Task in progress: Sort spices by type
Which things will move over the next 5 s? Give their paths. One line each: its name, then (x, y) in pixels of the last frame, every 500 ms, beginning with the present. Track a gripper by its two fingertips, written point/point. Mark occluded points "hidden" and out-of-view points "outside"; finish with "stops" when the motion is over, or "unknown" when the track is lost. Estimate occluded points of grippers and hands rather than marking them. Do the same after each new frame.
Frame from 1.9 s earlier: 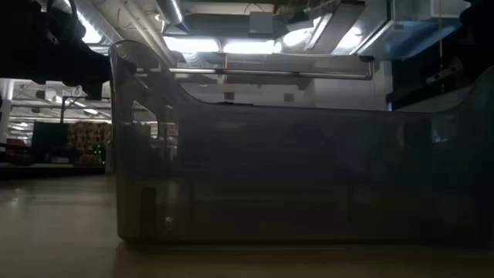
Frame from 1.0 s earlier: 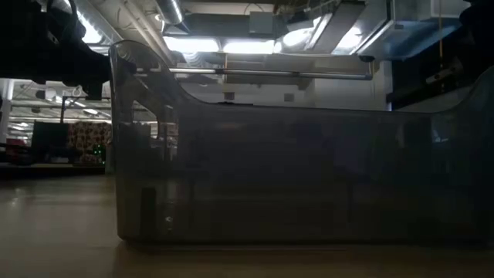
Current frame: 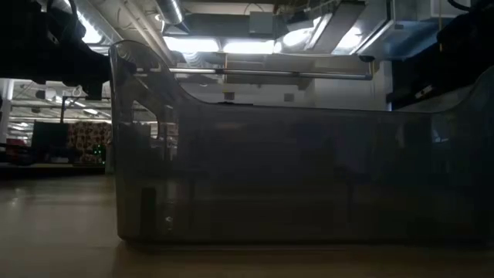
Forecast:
robot's left gripper: (130, 70)/(130, 70) (130, 70)/(130, 70) (130, 70)/(130, 70) (130, 41)/(130, 41) (134, 41)/(134, 41) (144, 54)/(144, 54) (147, 77)/(147, 77) (132, 93)/(140, 97) (124, 110)/(135, 114) (115, 127)/(125, 130) (115, 135)/(124, 139)
robot's right gripper: (416, 65)/(414, 66) (416, 64)/(414, 66) (391, 65)/(390, 66) (383, 55)/(383, 56) (384, 52)/(384, 53) (385, 56)/(385, 57) (385, 57)/(385, 58) (383, 58)/(383, 59) stops

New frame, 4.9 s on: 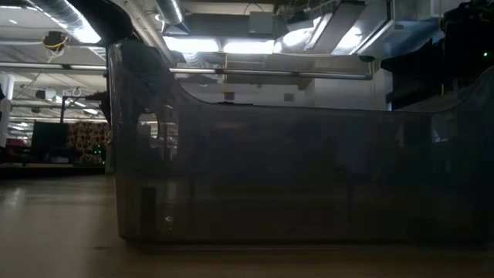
small spice jar with pale label: hidden hidden hidden hidden (225, 73) (240, 89) (250, 99) hidden hidden hidden hidden
robot's left gripper: (116, 133)/(125, 137) (115, 147)/(122, 151) (112, 148)/(115, 151) (152, 100)/(156, 102) (210, 71)/(213, 68) (249, 80)/(252, 77) (246, 109)/(249, 108) (233, 130)/(236, 130) (229, 143)/(232, 142) (232, 141)/(236, 140) (238, 112)/(241, 109)

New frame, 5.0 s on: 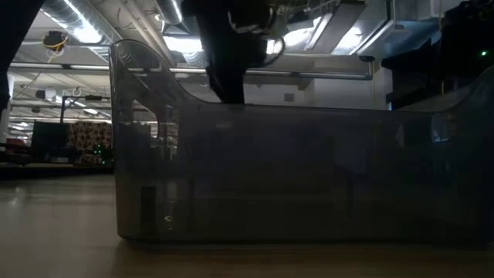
robot's left gripper: (238, 115)/(241, 111) (237, 89)/(239, 85) (224, 67)/(228, 64) (219, 47)/(223, 42) (220, 56)/(224, 52) stops
robot's right gripper: (383, 60)/(383, 61) (383, 60)/(383, 60) (383, 61)/(383, 61) (376, 48)/(376, 49) (357, 62)/(357, 61) (361, 83)/(362, 82) (373, 113)/(385, 108) (366, 119)/(381, 115) (371, 138)/(385, 132) (372, 146)/(386, 139) (371, 148)/(385, 142)

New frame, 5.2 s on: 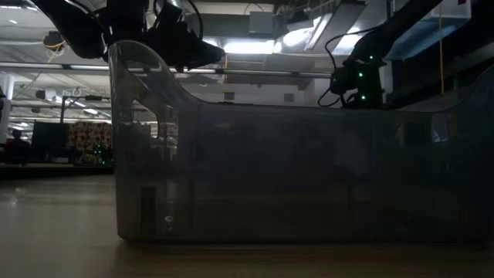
spice jar with gold lid: hidden hidden hidden hidden hidden hidden (331, 89) (328, 55) (325, 23) (336, 48) (348, 83)
robot's right gripper: (369, 147)/(383, 141) (357, 130)/(371, 127) (357, 132)/(369, 129) (357, 147)/(370, 142) (361, 153)/(370, 149) (349, 120)/(357, 118) (332, 78)/(334, 84) (341, 40)/(334, 55) outside/(331, 19) outside/(339, 39) (366, 63)/(351, 97)

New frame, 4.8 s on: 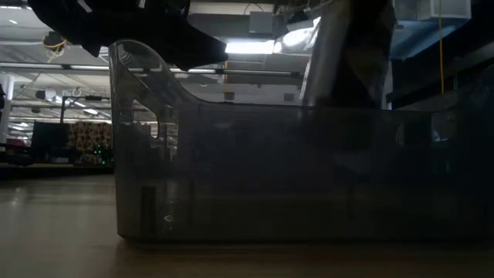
spice jar with gold lid: (347, 71) (349, 101) (352, 130) (352, 136) stops
robot's left gripper: (229, 56)/(226, 49) (228, 56)/(226, 49) (228, 58)/(226, 51) (227, 61)/(225, 53) (228, 60)/(226, 52) (228, 60)/(226, 53) (228, 61)/(228, 56) stops
robot's right gripper: (362, 32)/(347, 73) (369, 96)/(354, 118) (368, 21)/(346, 67) (369, 13)/(353, 49) (337, 72)/(334, 86) (310, 95)/(312, 101) (302, 101)/(308, 103) (297, 120)/(302, 118) (287, 139)/(290, 137) (285, 150)/(288, 147) (286, 148)/(288, 146)

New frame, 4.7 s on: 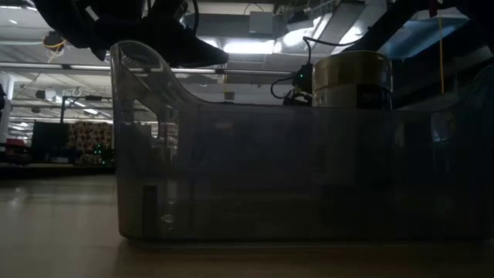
spice jar with dark reddish contents: hidden hidden (294, 117) (288, 95) (283, 80) (280, 93) (275, 128) hidden hidden hidden hidden
robot's left gripper: (228, 59)/(229, 57) (228, 59)/(229, 57) (228, 58)/(229, 56) (228, 59)/(229, 57) (228, 59)/(229, 57) (228, 59)/(229, 57) (228, 60)/(229, 57) (228, 59)/(229, 57) (228, 59)/(229, 57) (228, 60)/(229, 57) (236, 32)/(237, 24)
robot's right gripper: (286, 149)/(288, 147) (290, 144)/(292, 142) (293, 109)/(294, 108) (285, 78)/(285, 82) (280, 64)/(278, 71) (276, 78)/(273, 85) (269, 114)/(267, 117) (268, 133)/(267, 134) (271, 136)/(270, 137) (275, 126)/(272, 128) (296, 80)/(289, 91)

